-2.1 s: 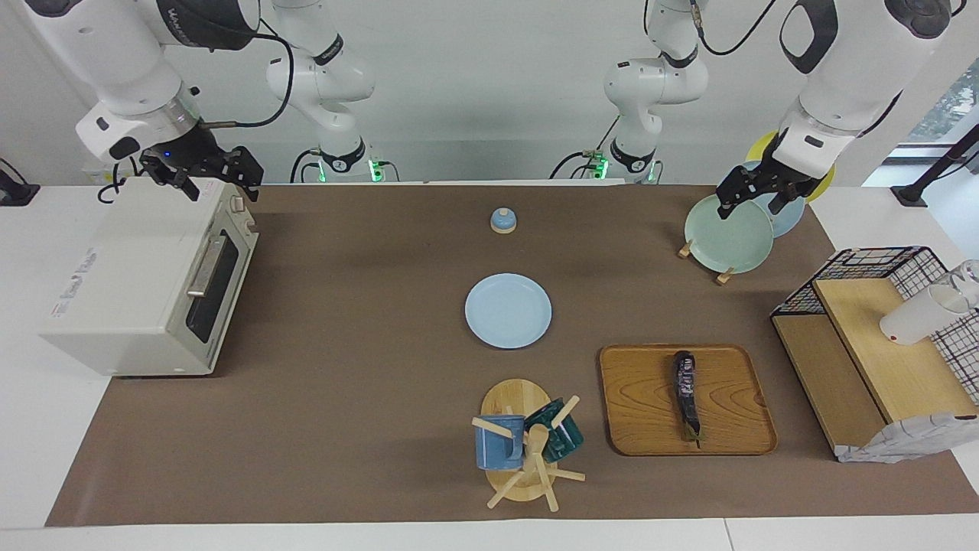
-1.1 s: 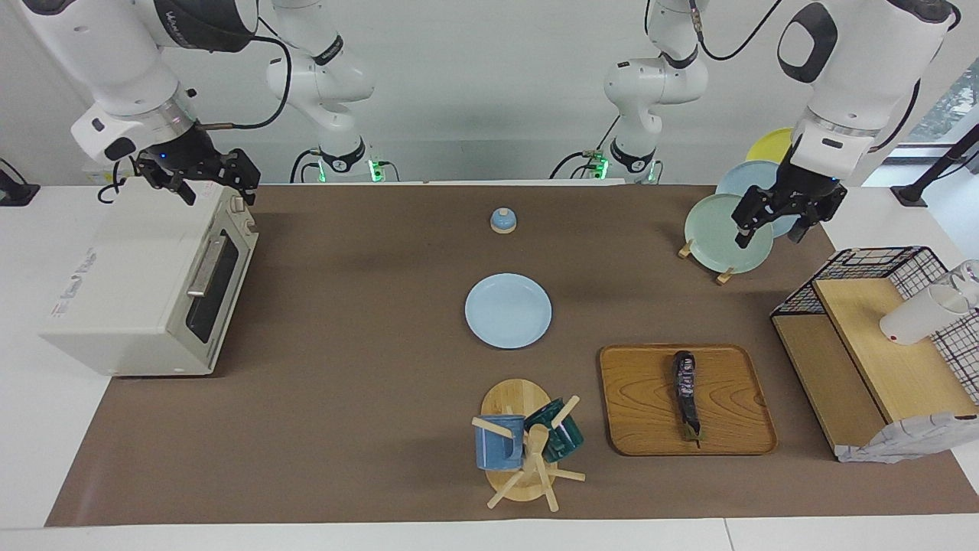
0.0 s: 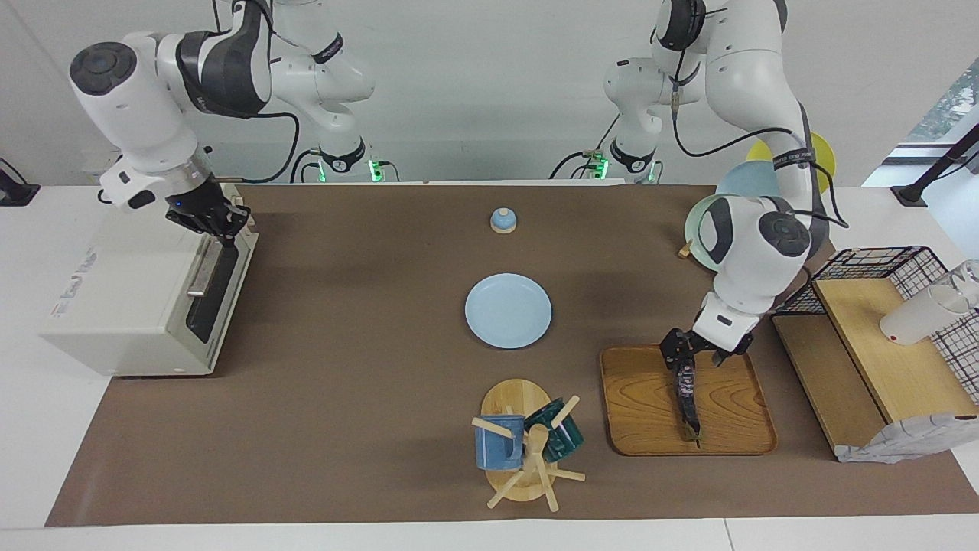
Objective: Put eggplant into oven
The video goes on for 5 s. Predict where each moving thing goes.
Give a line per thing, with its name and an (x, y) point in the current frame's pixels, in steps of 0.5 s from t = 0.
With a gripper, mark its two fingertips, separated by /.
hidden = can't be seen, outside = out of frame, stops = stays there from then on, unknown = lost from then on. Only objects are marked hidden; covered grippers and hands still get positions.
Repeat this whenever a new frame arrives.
dark purple eggplant: (687, 393) (687, 393) (687, 394) (689, 392) (682, 369) (612, 325) (524, 303) (513, 308) stops
oven door with glass window: (216, 286) (216, 286) (216, 286) (217, 286) (223, 287) (242, 294) (262, 308) stops
robot's left gripper: (675, 366)/(718, 362) (663, 376)/(706, 374) (662, 376)/(704, 374) (677, 380)/(696, 379) (660, 338)/(681, 336) (557, 290)/(577, 289) (509, 288)/(527, 289) (502, 295)/(519, 296) (523, 295)/(564, 294) (644, 282)/(689, 281) (706, 256)/(753, 254)
robot's right gripper: (228, 243)/(228, 243) (219, 250)/(220, 250) (213, 255)/(213, 255) (212, 260)/(212, 260) (237, 265)/(238, 265) (293, 290)/(293, 290) (315, 307)/(315, 307) (344, 305)/(345, 305) (343, 304)/(353, 304) (463, 266)/(480, 268) (547, 301)/(565, 302)

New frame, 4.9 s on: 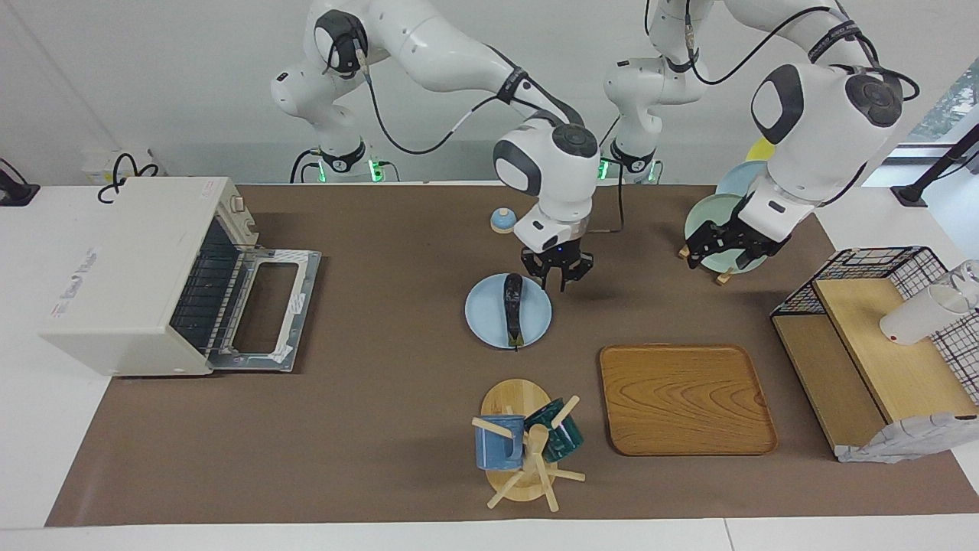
dark purple eggplant: (512, 309) (512, 309) (512, 309) (492, 298) (416, 288) (300, 280) (234, 285) (215, 293) (203, 291) (203, 291) (212, 289)
light blue plate: (508, 311) (508, 311) (508, 311) (488, 299) (411, 287) (297, 276) (235, 281) (219, 288) (206, 288) (206, 288) (214, 287)
robot's left gripper: (701, 261)/(747, 259) (717, 230)/(766, 227) (711, 215)/(759, 212) (719, 217)/(769, 215) stops
robot's right gripper: (548, 296)/(566, 298) (542, 303)/(565, 305) (539, 308)/(557, 309) (523, 299)/(524, 299) (442, 294)/(444, 295) (336, 284)/(338, 284) (279, 283)/(280, 283) (260, 290)/(261, 290) (244, 287)/(245, 287) (249, 287)/(253, 287) (258, 281)/(265, 282)

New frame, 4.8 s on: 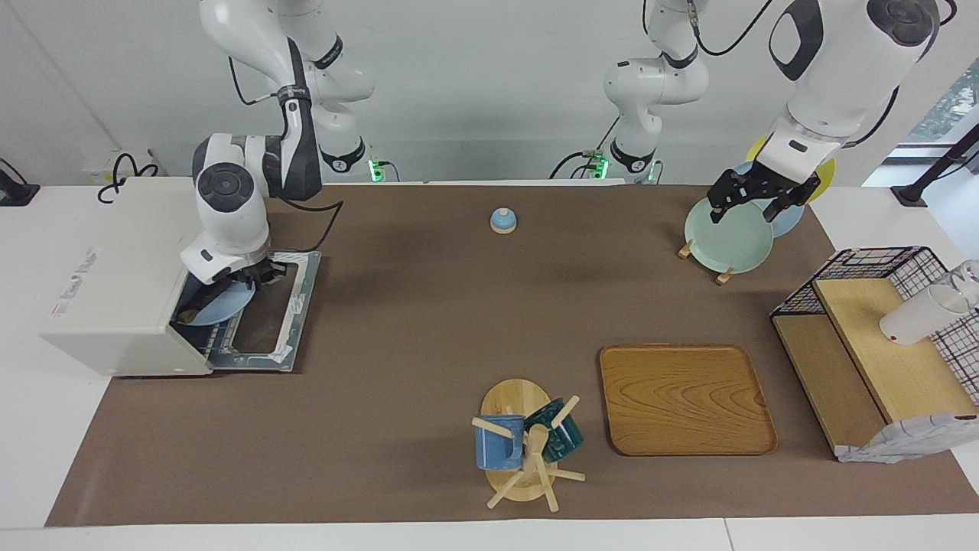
light blue plate: (213, 286) (217, 287) (220, 288) (220, 288) (220, 288) (219, 287) (217, 286) (199, 285) (187, 288) stops
oven door with glass window: (266, 309) (266, 309) (266, 309) (266, 309) (266, 309) (265, 309) (263, 307) (239, 292) (220, 286) stops
robot's right gripper: (250, 286)/(257, 287) (296, 289)/(297, 289) (318, 307)/(318, 307) (320, 306)/(320, 306) (318, 308)/(318, 308) (310, 310)/(310, 310) (302, 301)/(303, 301) (257, 276)/(258, 276) (207, 256)/(208, 256) (206, 215)/(207, 215) (209, 206)/(227, 206)

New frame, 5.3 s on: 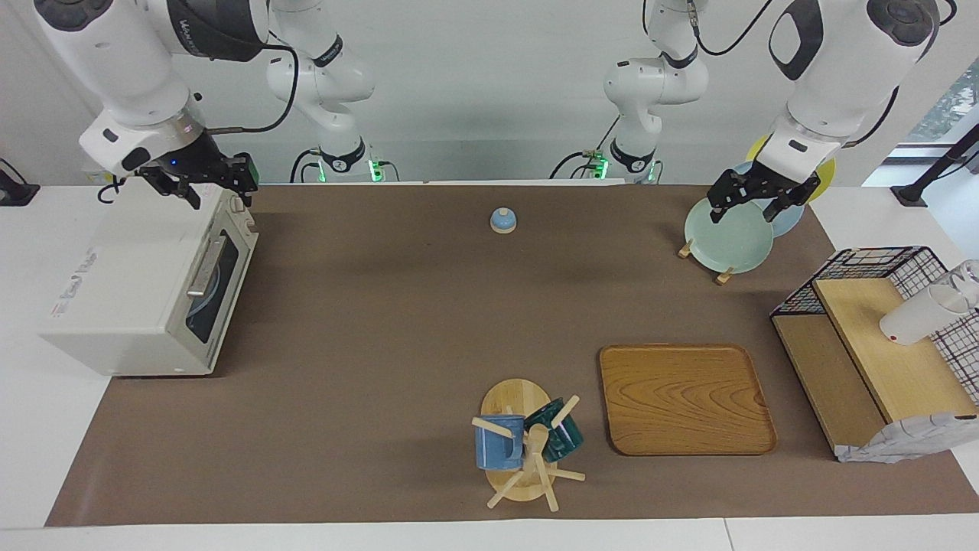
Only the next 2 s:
robot's right gripper: (200, 204)/(247, 202) (189, 197)/(247, 197) (193, 197)/(249, 198) (183, 195)/(239, 197) (176, 193)/(231, 196)

